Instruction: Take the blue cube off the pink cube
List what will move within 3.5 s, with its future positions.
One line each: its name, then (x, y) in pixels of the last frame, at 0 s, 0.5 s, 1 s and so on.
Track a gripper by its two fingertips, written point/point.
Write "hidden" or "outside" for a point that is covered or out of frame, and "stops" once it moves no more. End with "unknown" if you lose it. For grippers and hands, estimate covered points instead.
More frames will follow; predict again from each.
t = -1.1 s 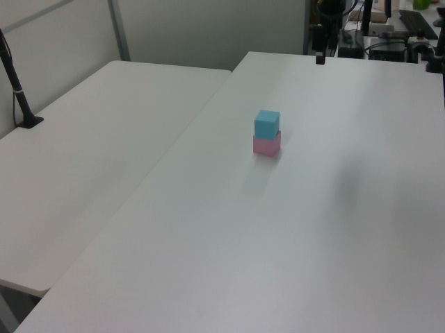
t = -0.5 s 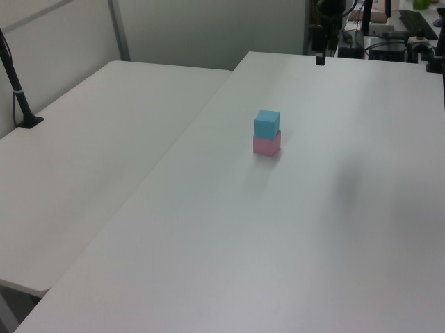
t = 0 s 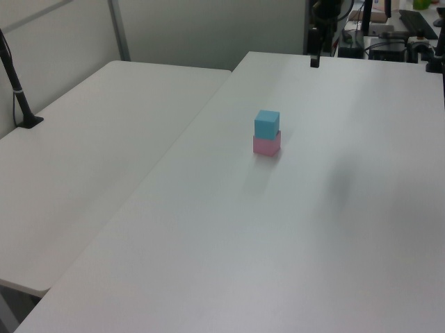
blue cube: (267, 124) (267, 124) (267, 124) (267, 124) (266, 114) (286, 103) (287, 114) (287, 114)
gripper: (326, 53)/(315, 68) (296, 86)/(286, 101) (284, 110)/(275, 127) (277, 119)/(270, 132) (275, 109)/(269, 119) (296, 99)/(292, 109) (296, 98)/(290, 113) (303, 76)/(294, 91)

